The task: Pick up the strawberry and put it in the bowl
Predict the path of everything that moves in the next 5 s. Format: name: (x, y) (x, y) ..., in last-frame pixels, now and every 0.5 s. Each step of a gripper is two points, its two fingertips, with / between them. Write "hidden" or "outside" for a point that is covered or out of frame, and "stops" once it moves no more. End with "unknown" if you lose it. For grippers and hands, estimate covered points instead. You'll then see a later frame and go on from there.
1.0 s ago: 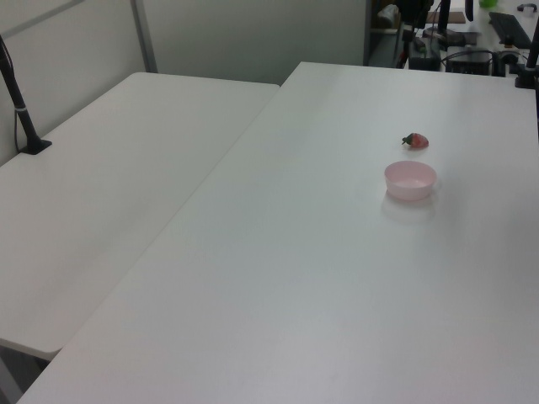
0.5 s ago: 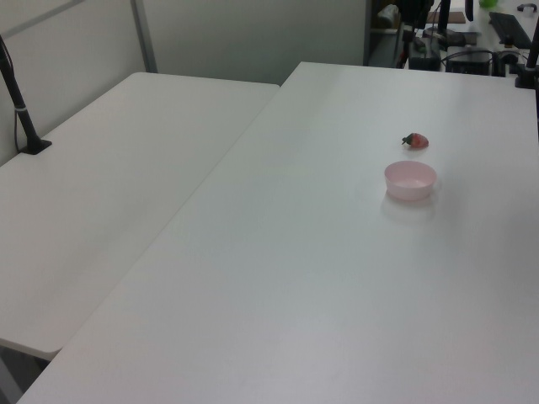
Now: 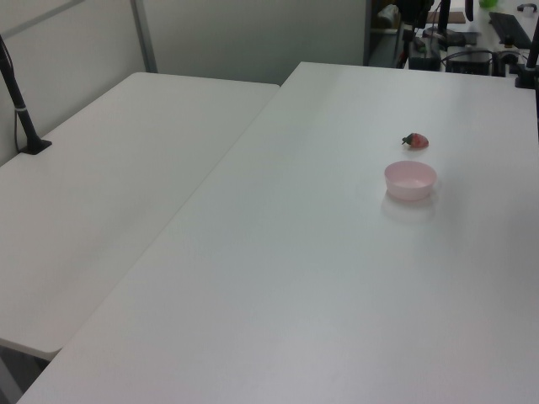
gripper: (420, 29)/(408, 41) (419, 28)/(407, 41) (419, 27)/(408, 39) (420, 27)/(408, 39) (422, 27)/(421, 40) (432, 65)/(437, 79) (424, 99)/(428, 115) (416, 125)/(420, 142) (418, 138)/(420, 147) (415, 135)/(417, 143) (411, 133)/(413, 141)

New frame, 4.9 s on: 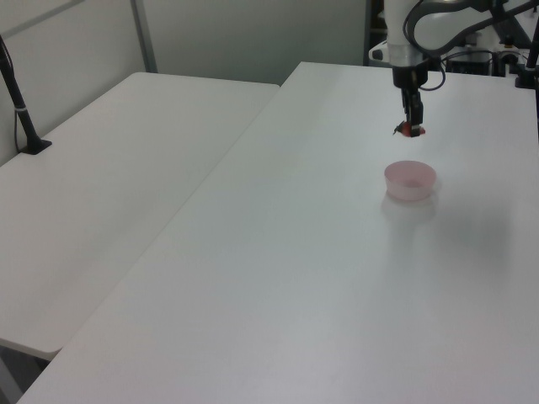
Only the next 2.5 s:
red strawberry: (410, 129) (406, 168) (408, 184) stops
gripper: (412, 130)/(415, 137) (408, 168)/(409, 176) (406, 159)/(408, 177) (415, 82)/(406, 100) (435, 34)/(422, 47) (432, 25)/(421, 38)

